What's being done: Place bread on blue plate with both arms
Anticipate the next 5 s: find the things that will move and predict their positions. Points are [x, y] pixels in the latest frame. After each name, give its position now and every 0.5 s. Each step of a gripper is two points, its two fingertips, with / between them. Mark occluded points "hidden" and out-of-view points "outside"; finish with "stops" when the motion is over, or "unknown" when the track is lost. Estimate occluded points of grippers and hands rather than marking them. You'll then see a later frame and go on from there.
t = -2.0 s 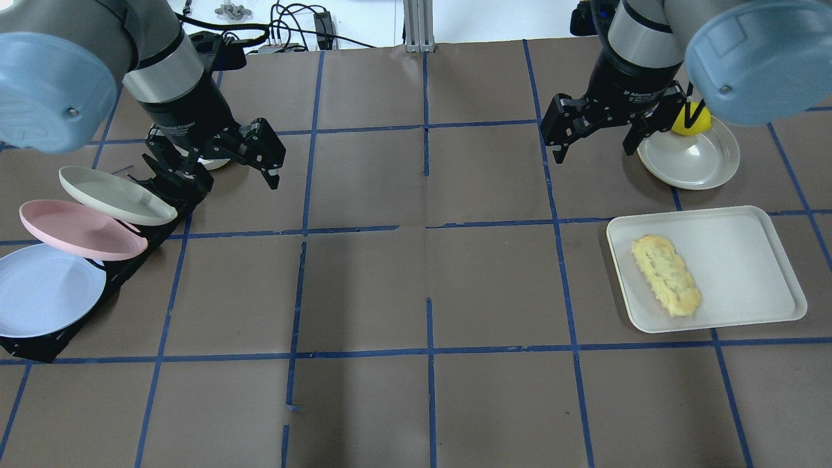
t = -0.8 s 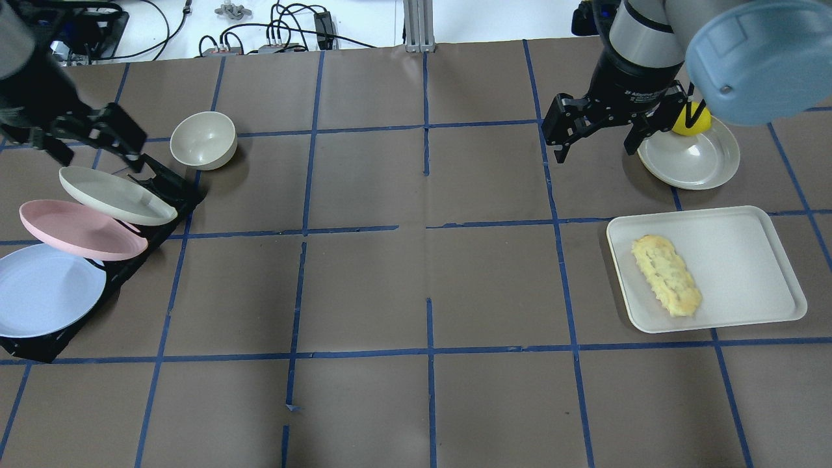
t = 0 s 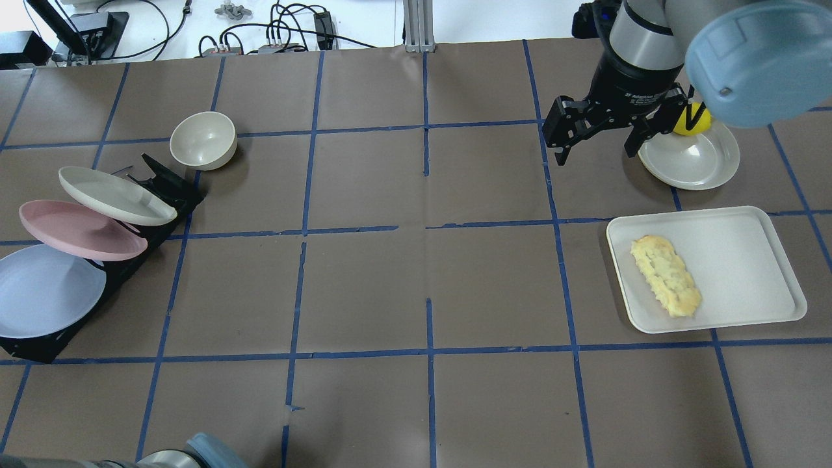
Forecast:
blue plate: [46, 290] [46, 290] [46, 290] [46, 290] [46, 290] [41, 290] [35, 291] [28, 290] [16, 284] [3, 278] [116, 228]
robot's left gripper: outside outside outside outside outside/[10, 273] outside/[2, 281] outside outside outside outside [22, 188]/[24, 188]

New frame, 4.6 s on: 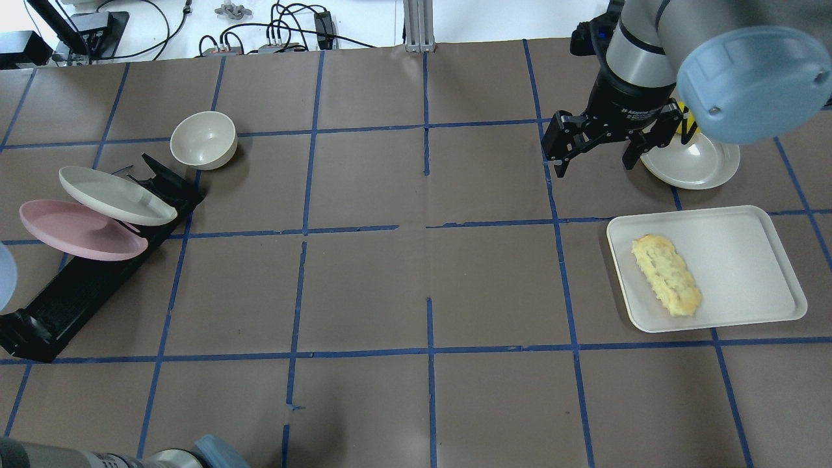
blue plate: [0, 277] [157, 211] [285, 172] [350, 195] [415, 218] [429, 222] stops
robot's left gripper: outside [77, 175]/[79, 174] [252, 154]/[255, 153] [356, 176]/[358, 175] [378, 213]/[384, 213] [360, 199]/[389, 196] [286, 167]/[340, 164] [232, 163]/[293, 159] [230, 167]/[292, 163] stops
robot's right gripper: [561, 171]/[624, 165] [562, 171]/[625, 165] [563, 171]/[626, 165] [567, 172]/[630, 165] [571, 172]/[635, 164] [577, 174]/[640, 166] [618, 194]/[677, 187] [635, 221]/[689, 213] [643, 257]/[693, 250] [649, 273]/[698, 262] [653, 277]/[688, 269]

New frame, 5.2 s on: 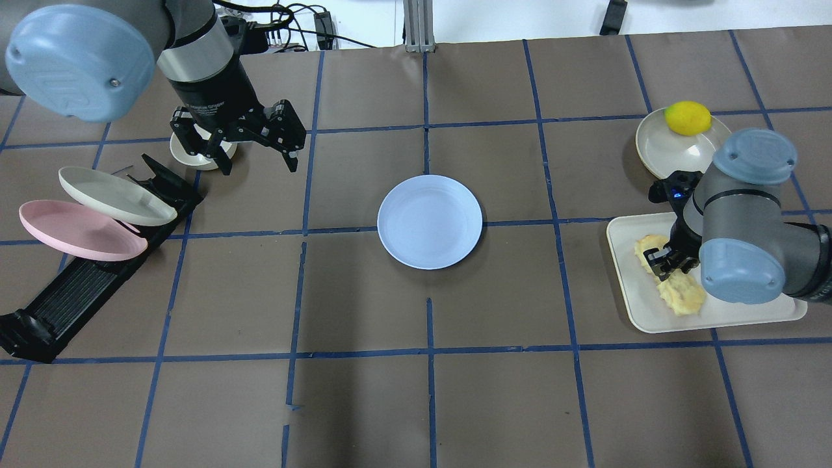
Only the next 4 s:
long yellow bread: [670, 274] [670, 243] [628, 196] [529, 170] [460, 196] [442, 218] [436, 227] stops
robot's right gripper: [660, 275]/[681, 270] [670, 242]/[676, 241] [617, 190]/[622, 189] [521, 157]/[526, 156] [457, 185]/[462, 184] [434, 214]/[439, 213] [422, 214]/[449, 209] [451, 175]/[504, 169] [537, 138]/[600, 136]

